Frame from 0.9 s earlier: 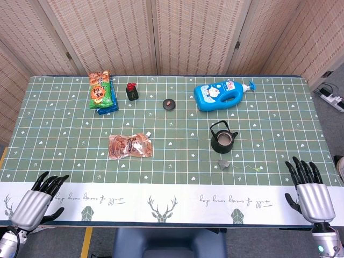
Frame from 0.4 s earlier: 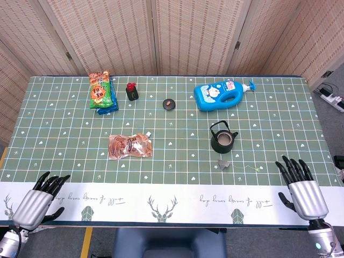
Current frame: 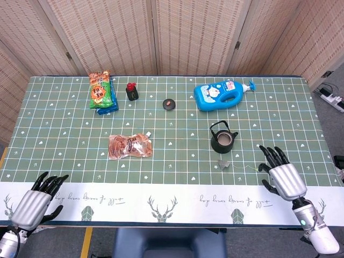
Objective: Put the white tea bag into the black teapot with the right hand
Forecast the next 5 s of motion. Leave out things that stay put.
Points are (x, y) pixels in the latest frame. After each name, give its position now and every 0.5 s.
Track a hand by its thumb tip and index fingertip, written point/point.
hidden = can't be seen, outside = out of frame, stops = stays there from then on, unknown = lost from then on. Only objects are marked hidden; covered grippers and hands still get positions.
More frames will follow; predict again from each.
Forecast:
right robot hand: (263, 181)/(260, 169) (262, 175)/(258, 168) (262, 176)/(256, 163) (262, 177)/(255, 160) (260, 178)/(254, 164) (261, 175)/(256, 165) (259, 173)/(256, 166) (258, 172)/(256, 168) (258, 172)/(257, 169) (257, 167)/(257, 165) (253, 154)/(252, 151)

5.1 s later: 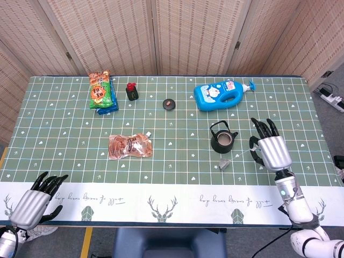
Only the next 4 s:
white tea bag: (224, 164) (240, 144) (234, 139) (234, 134) (226, 136) (222, 138) stops
right robot hand: (252, 151)/(251, 148) (249, 133)/(249, 130) (242, 124)/(242, 120) (235, 122)/(234, 119) (230, 123)/(230, 120) (232, 131)/(232, 127) (234, 144)/(232, 141) (239, 158)/(231, 140) (262, 169)/(256, 140)

